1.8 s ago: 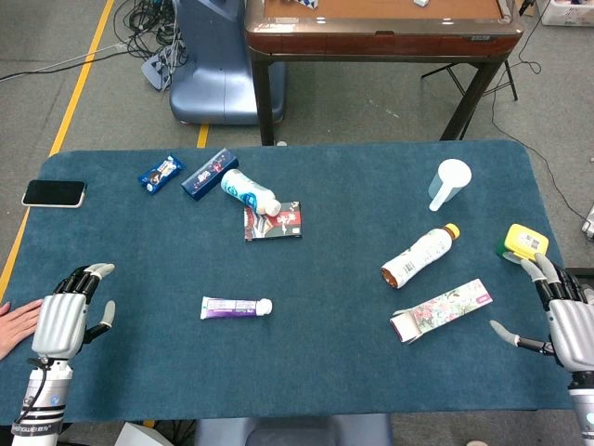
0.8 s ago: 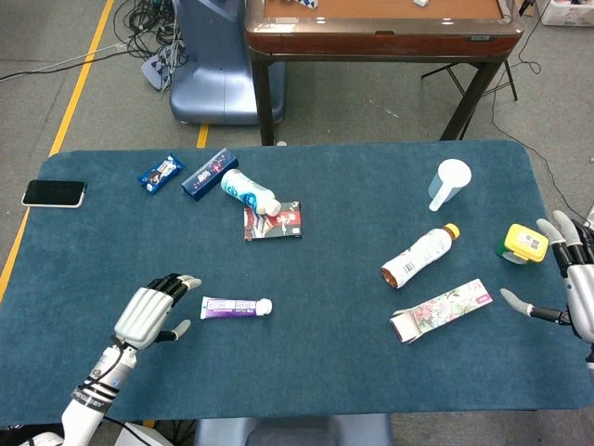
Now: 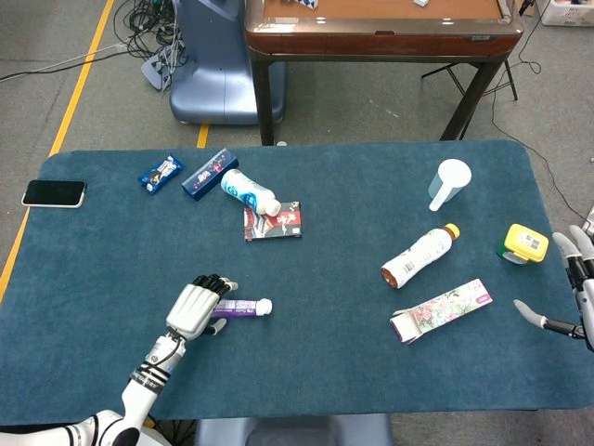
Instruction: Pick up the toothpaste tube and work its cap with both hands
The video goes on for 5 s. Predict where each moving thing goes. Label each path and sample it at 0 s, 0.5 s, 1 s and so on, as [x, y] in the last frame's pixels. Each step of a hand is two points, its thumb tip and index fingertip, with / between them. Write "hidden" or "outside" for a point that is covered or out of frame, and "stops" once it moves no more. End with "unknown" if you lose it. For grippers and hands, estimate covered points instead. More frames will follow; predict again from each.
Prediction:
purple toothpaste tube: [236, 308] [237, 307] [237, 302] [237, 302] [238, 305] [240, 305] [234, 293] [252, 301] [262, 294] [263, 291] [265, 288]
left robot hand: [226, 320]/[238, 285] [228, 315]/[239, 282] [225, 310]/[236, 281] [230, 310]/[239, 286] [232, 313]/[241, 290] [237, 310]/[239, 296] [230, 300]/[230, 285] [249, 308]/[250, 294] [259, 300]/[258, 286] [259, 298]/[258, 283] [259, 295]/[258, 280]
right robot hand: [514, 300]/[553, 233] [520, 304]/[559, 238] [521, 305]/[561, 240] [523, 308]/[564, 242] [527, 310]/[568, 245] [527, 312]/[569, 246] [469, 311]/[486, 234] [374, 300]/[358, 252] [312, 313]/[295, 273] [306, 311]/[292, 275] [303, 308]/[291, 276]

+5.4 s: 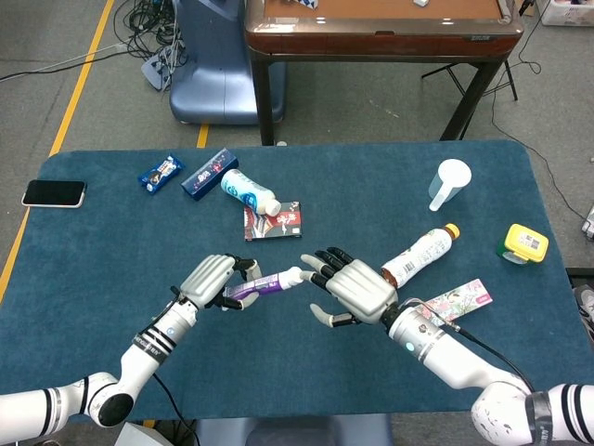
purple toothpaste tube: [265, 286] [266, 283] [270, 277] [272, 278] [271, 275] [271, 274] [271, 273] [268, 272] [266, 272] [264, 272] [261, 286]
left robot hand: [258, 294]/[256, 278] [261, 292]/[260, 276] [265, 286]/[264, 270] [265, 289]/[265, 272] [263, 289]/[265, 269] [265, 289]/[265, 269] [263, 289]/[265, 267] [261, 288]/[262, 265] [259, 288]/[260, 264] [257, 288]/[258, 263] [256, 296]/[256, 277]
right robot hand: [311, 305]/[301, 274] [308, 301]/[297, 268] [292, 292]/[280, 231] [268, 277]/[258, 220] [247, 278]/[239, 224] [242, 274]/[235, 222] [238, 277]/[230, 226] [236, 273]/[229, 222] [234, 271]/[226, 221] [232, 273]/[223, 222] [262, 266]/[255, 212]

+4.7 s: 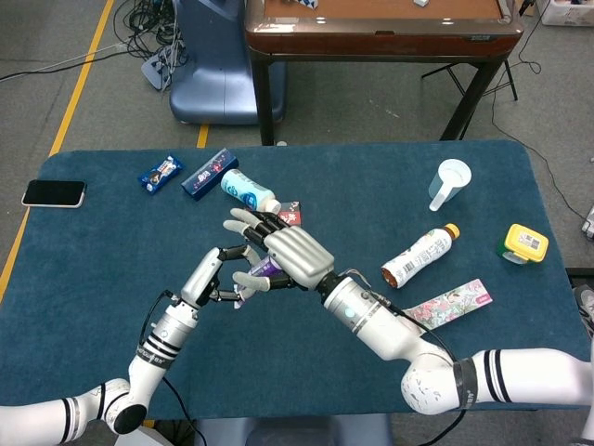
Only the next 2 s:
purple toothpaste tube: [263, 274] [260, 293] [249, 302] [243, 299] [242, 298]
left robot hand: [254, 289]/[257, 264] [257, 301]/[256, 286] [247, 308]/[250, 294] [229, 297]/[244, 268] [167, 278]/[176, 242]
right robot hand: [233, 275]/[224, 224] [282, 260]/[276, 205] [338, 255]/[337, 202] [383, 252]/[386, 202] [438, 274]/[450, 211]

